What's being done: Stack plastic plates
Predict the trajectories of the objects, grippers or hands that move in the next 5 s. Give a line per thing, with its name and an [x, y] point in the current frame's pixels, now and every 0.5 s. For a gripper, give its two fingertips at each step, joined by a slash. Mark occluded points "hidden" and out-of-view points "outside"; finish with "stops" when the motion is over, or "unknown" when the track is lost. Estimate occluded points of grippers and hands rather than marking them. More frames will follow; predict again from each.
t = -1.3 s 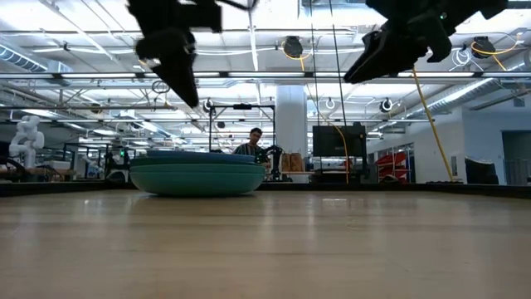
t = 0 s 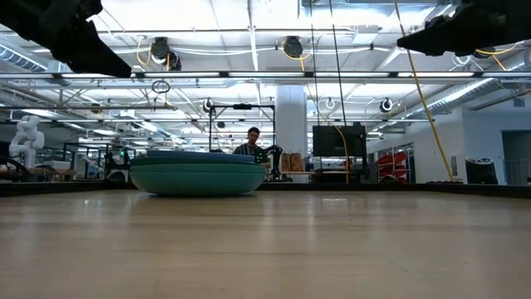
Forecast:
robot's left gripper: [132, 75]/[131, 70] [133, 100]/[134, 96] [129, 82]/[133, 78] [128, 92]/[132, 87] [134, 110]/[137, 105] [138, 91]/[135, 85] [132, 87]/[123, 80] stops
robot's right gripper: [404, 41]/[397, 43] [425, 33]/[418, 36] [426, 36]/[418, 39] [426, 37]/[418, 39] [423, 41]/[416, 43] [423, 46]/[416, 49] [426, 67]/[419, 73] stops

